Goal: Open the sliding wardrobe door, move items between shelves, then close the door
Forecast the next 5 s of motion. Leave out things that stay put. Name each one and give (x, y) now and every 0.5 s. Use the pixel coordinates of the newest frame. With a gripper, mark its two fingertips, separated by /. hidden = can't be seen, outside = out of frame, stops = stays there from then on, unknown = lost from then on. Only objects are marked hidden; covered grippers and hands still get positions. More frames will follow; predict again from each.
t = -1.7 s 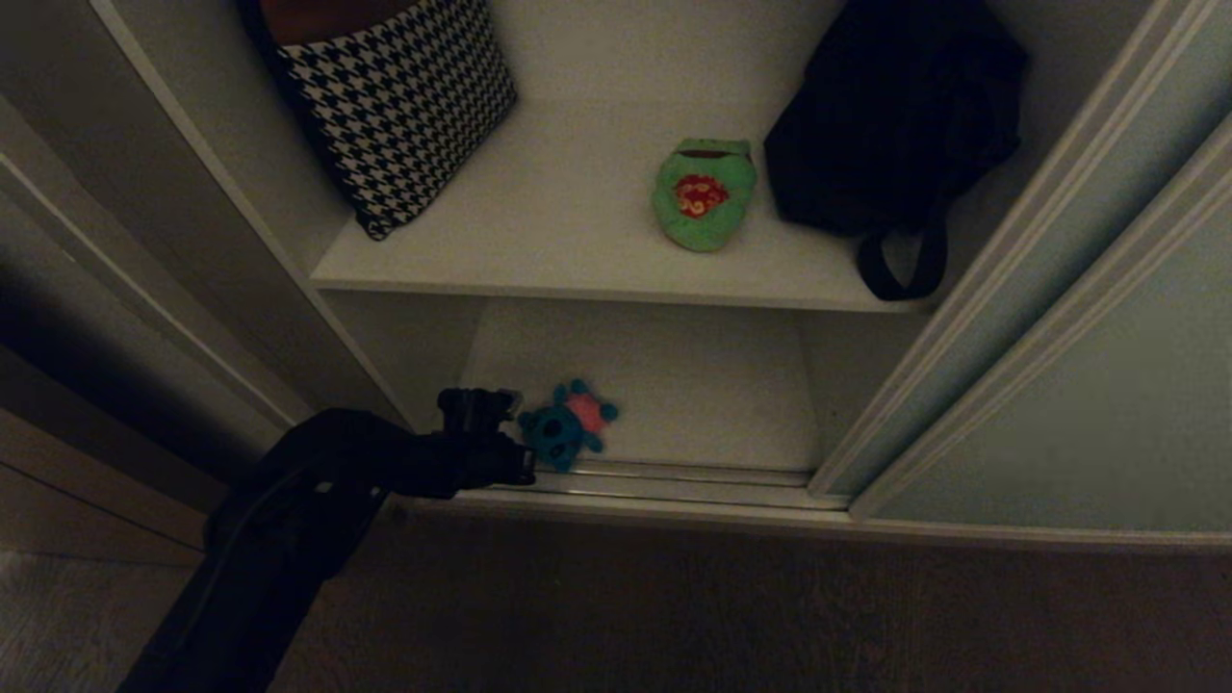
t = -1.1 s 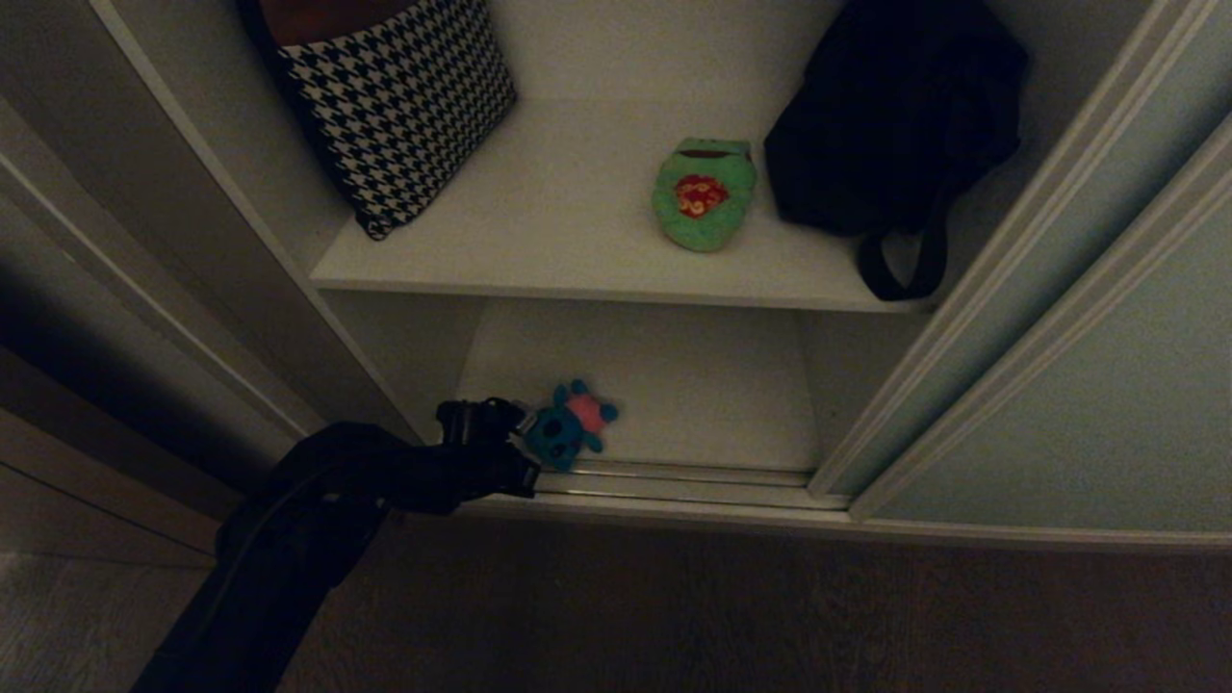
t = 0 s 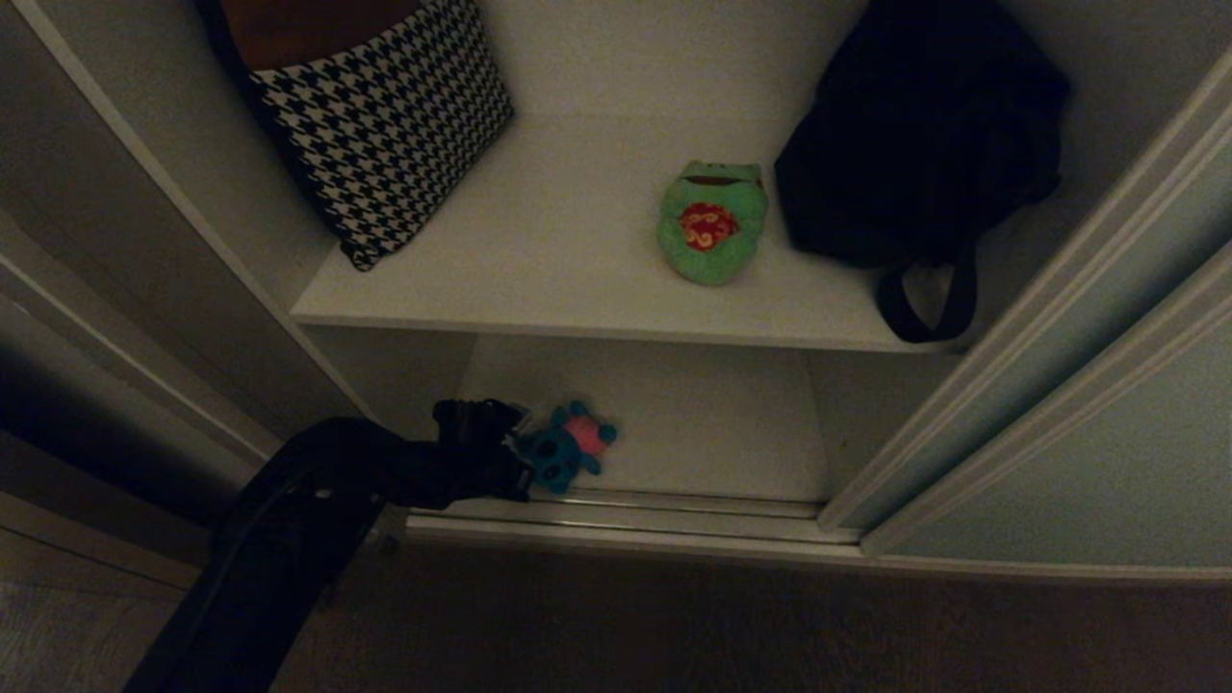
robot's left gripper: (521, 459)/(521, 460) (522, 454)/(522, 454) (525, 444)/(525, 444) (526, 477)/(527, 477) (504, 466)/(504, 467) (509, 468)/(510, 468) (537, 471)/(538, 471) (549, 478)/(550, 478) (540, 432)/(540, 432) (527, 450)/(528, 450) (484, 460)/(485, 460)

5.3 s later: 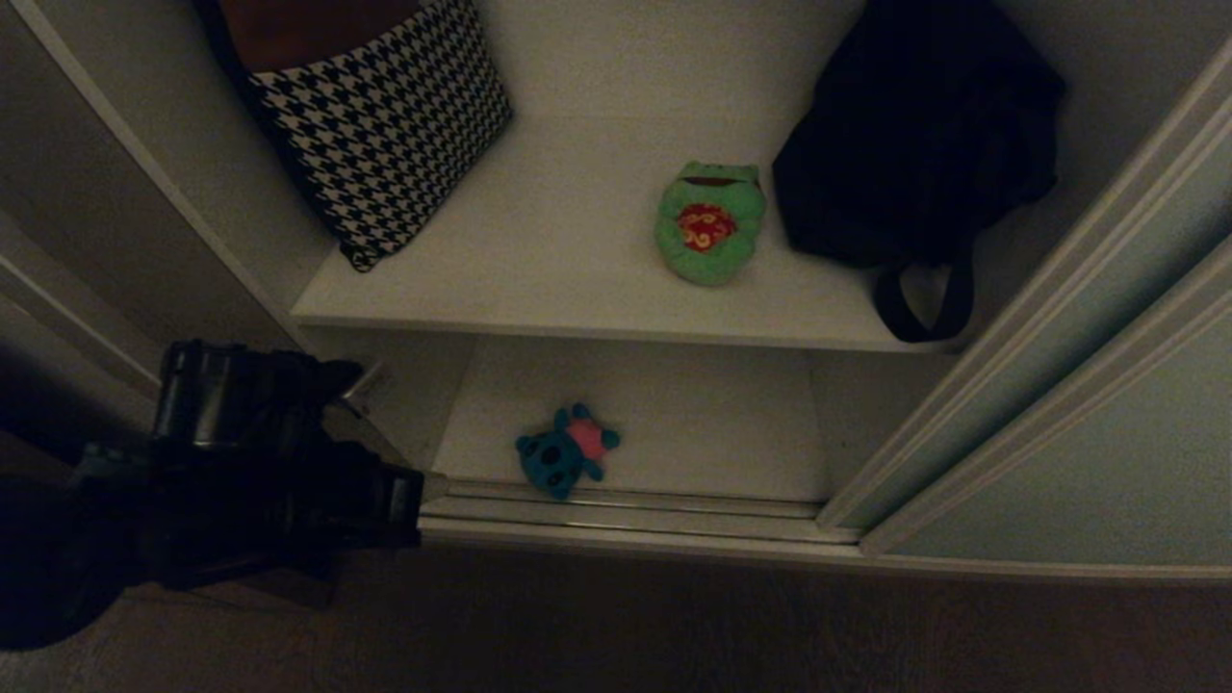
green frog plush toy: (712, 223) (712, 223) (712, 223) (712, 223) (712, 223) (712, 223) (714, 222) (715, 219) (711, 219) (701, 215) (659, 248)
robot's left gripper: (431, 471)/(432, 471) (368, 484)/(369, 485) (390, 310)/(392, 311) (539, 242)/(548, 243) (601, 251)/(647, 234) (623, 242)/(686, 227) (631, 240)/(703, 233) (626, 223)/(701, 222) (630, 227)/(696, 228) (657, 230)/(667, 230) (650, 187)/(654, 187)

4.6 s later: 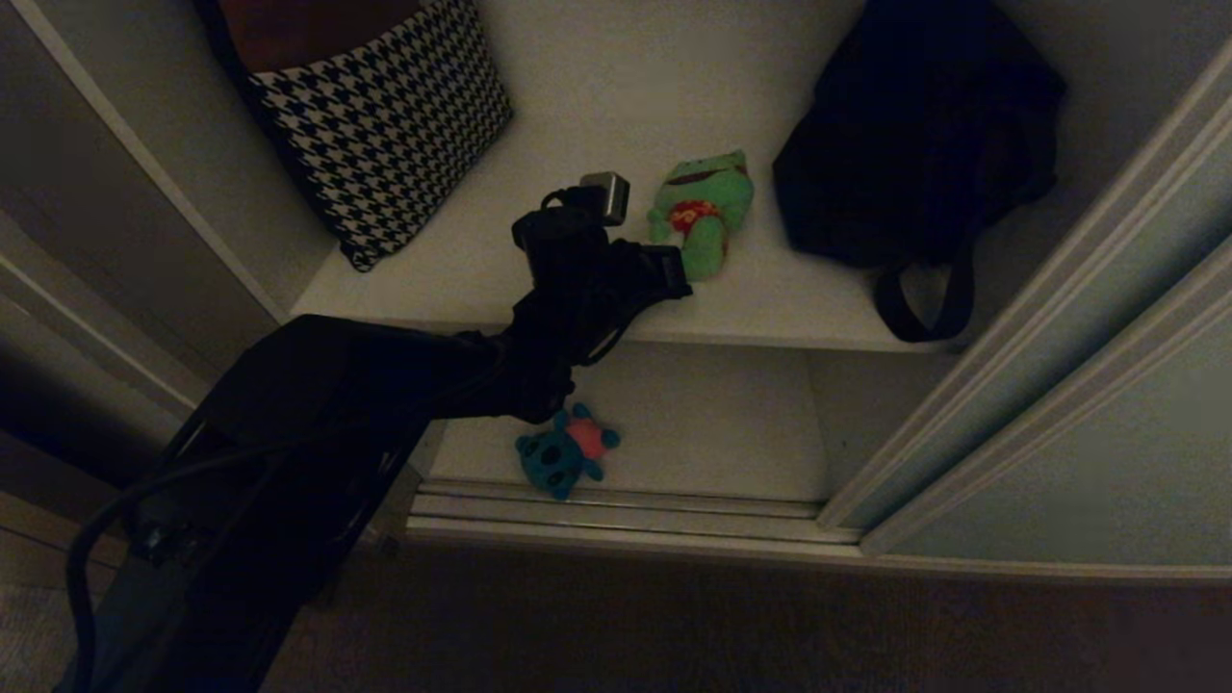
green frog plush toy: (699, 214) (650, 256) (600, 299) (549, 355) (519, 541) (575, 568) (635, 528) (659, 487) (669, 450) (669, 431) (667, 408)
robot's left gripper: (659, 226)/(663, 227) (646, 176)/(650, 176) (615, 160)/(619, 159) (494, 330)/(499, 330) (458, 539)/(463, 540) (550, 542)/(554, 543) (605, 516)/(609, 517) (635, 480)/(638, 481) (644, 462)/(647, 463) (643, 428)/(646, 429) (644, 411)/(647, 412)

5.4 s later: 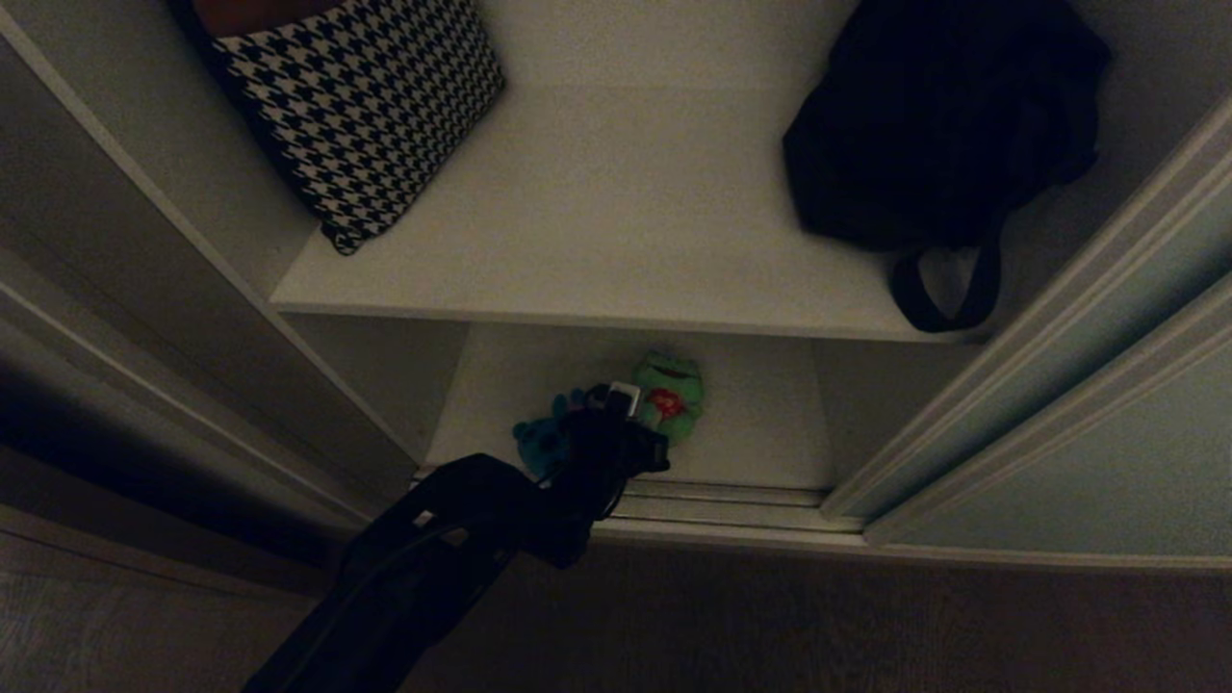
green frog plush toy: (666, 400) (670, 393) (658, 388) (646, 383) (647, 390) (649, 396) (658, 412) (658, 421) stops
frosted sliding wardrobe door: (1109, 458) (1111, 464) (1111, 464) (1111, 464) (1113, 490) (1114, 514) stops
robot's left gripper: (643, 406)/(645, 407) (645, 400)/(647, 401) (624, 389)/(627, 390) (616, 393)/(618, 394) (619, 401)/(621, 402) (622, 404)/(624, 405) (629, 411)/(638, 416) (616, 397)/(652, 417) (607, 364)/(650, 386) (588, 415)/(589, 416) (504, 486)/(505, 486)

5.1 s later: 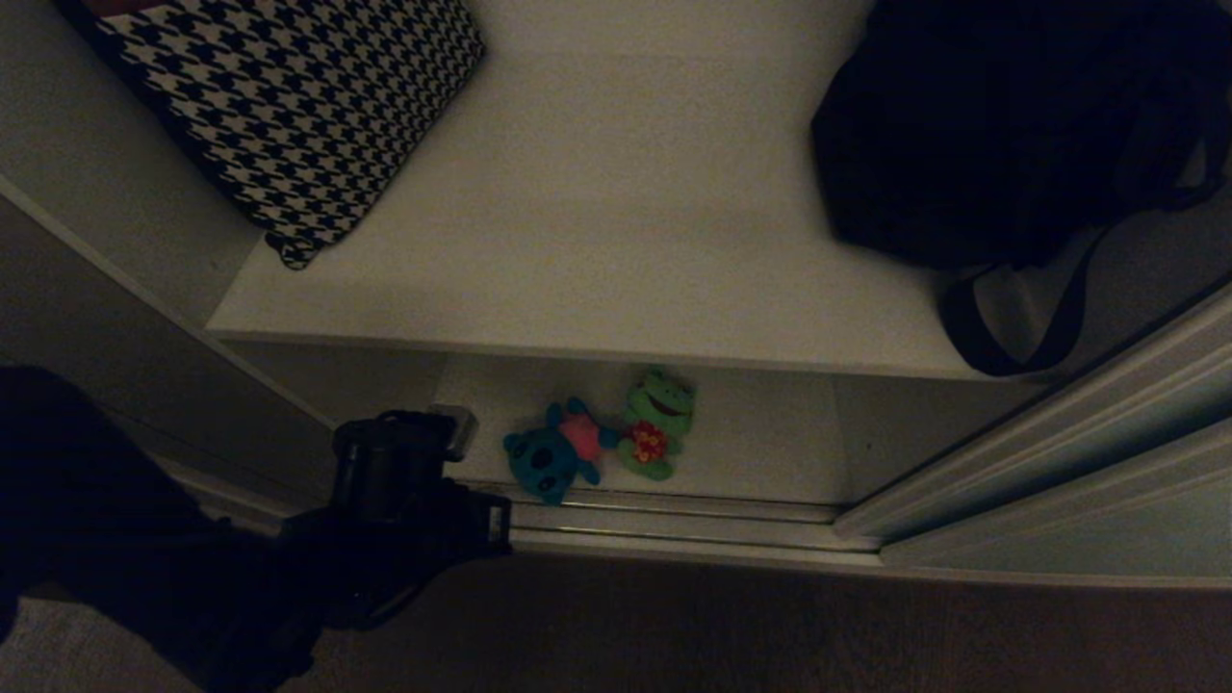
green frog plush toy: (656, 423) (656, 423) (656, 423) (656, 423) (656, 423) (654, 405) (654, 395) (654, 385) stops
frosted sliding wardrobe door: (1115, 516) (1115, 516) (1115, 516) (1115, 516) (1115, 516) (1112, 486) (1111, 462) (1109, 441) stops
robot's left gripper: (488, 485)/(489, 485) (327, 402)/(329, 402) (73, 520)/(75, 520) outside outside stops

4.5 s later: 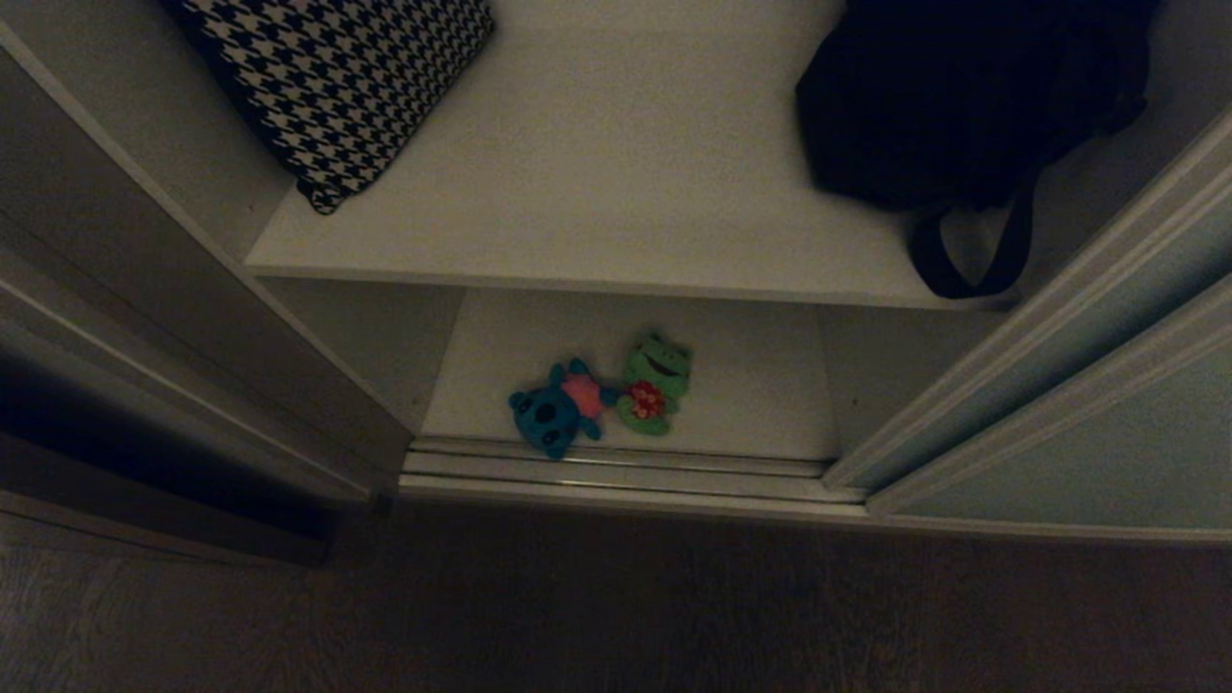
frosted sliding wardrobe door: (1109, 441) (1109, 441) (1109, 441) (1109, 441) (1109, 441) (1109, 441) (1109, 441) (1109, 441) (1108, 440) (1103, 430) (1088, 399)

